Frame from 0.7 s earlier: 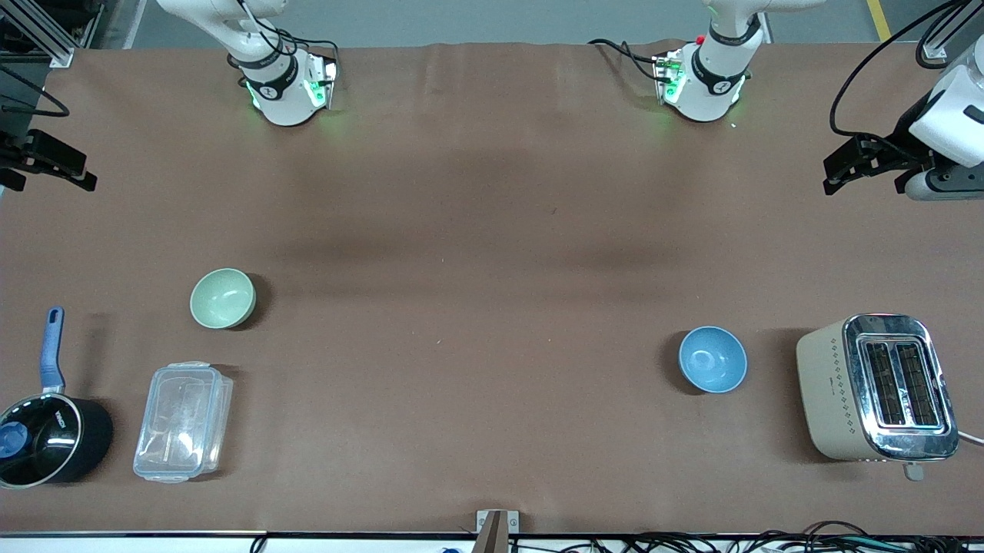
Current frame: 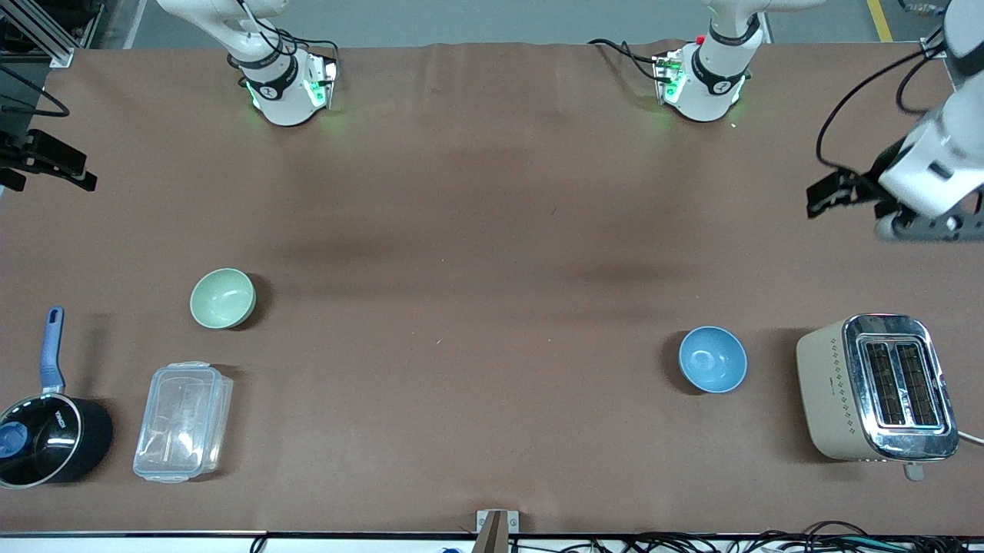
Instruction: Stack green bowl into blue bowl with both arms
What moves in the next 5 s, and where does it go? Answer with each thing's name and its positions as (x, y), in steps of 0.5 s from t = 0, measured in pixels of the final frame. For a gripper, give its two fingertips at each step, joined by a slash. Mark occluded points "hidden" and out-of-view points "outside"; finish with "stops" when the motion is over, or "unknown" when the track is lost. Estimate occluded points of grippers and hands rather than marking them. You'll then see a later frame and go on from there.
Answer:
green bowl: (223, 298) (223, 298) (223, 298) (223, 298) (225, 299) (230, 291) (232, 268) (285, 269) (393, 276) (462, 273) (480, 267)
blue bowl: (713, 359) (713, 359) (713, 359) (708, 361) (649, 348) (540, 307) (477, 276) stops
robot's left gripper: (810, 217)/(872, 217) (752, 308)/(801, 306) (727, 345)/(761, 340) (727, 357)/(737, 355) (683, 350)/(685, 349) (544, 290)/(547, 289) (496, 271)/(500, 270) (520, 309)/(554, 298) (653, 322)/(707, 312) (781, 289)/(846, 283) (833, 227)/(907, 223)
robot's right gripper: (28, 186)/(94, 185) (69, 238)/(124, 239) (151, 277)/(197, 276) (181, 289)/(222, 287) (193, 287)/(228, 286) (210, 289)/(216, 289) (202, 271)/(205, 271) (251, 268)/(253, 268) (363, 270)/(365, 270) (447, 257)/(449, 258) (452, 256)/(454, 257)

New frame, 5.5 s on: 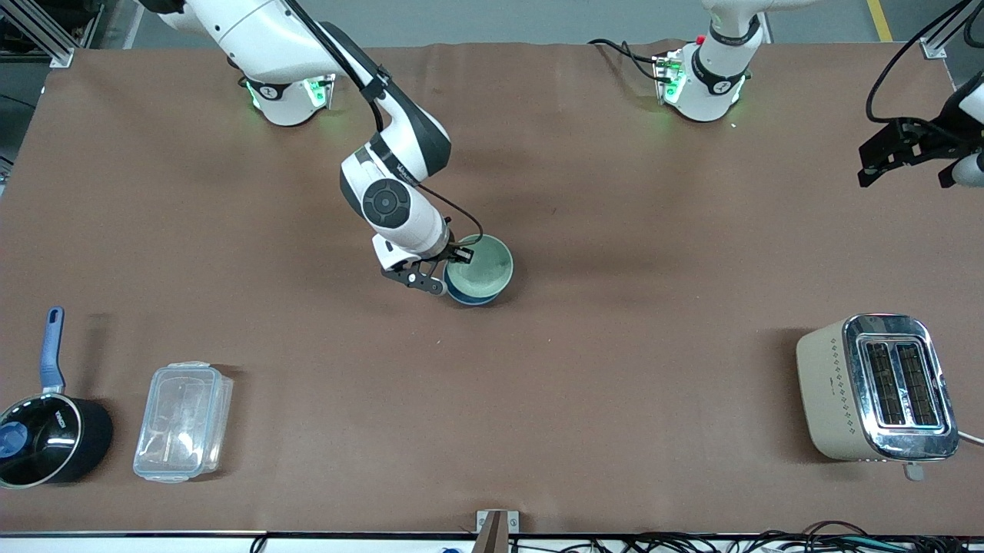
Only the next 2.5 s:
robot's left gripper: (864, 181)/(938, 182) (858, 172)/(931, 172) (851, 178)/(923, 180) (842, 177)/(912, 180) (841, 176)/(912, 179) (833, 173)/(903, 177)
robot's right gripper: (453, 256)/(455, 257) (445, 255)/(461, 260) (334, 264)/(379, 280) (177, 260)/(234, 271) (78, 215)/(141, 220) (69, 213)/(133, 217)

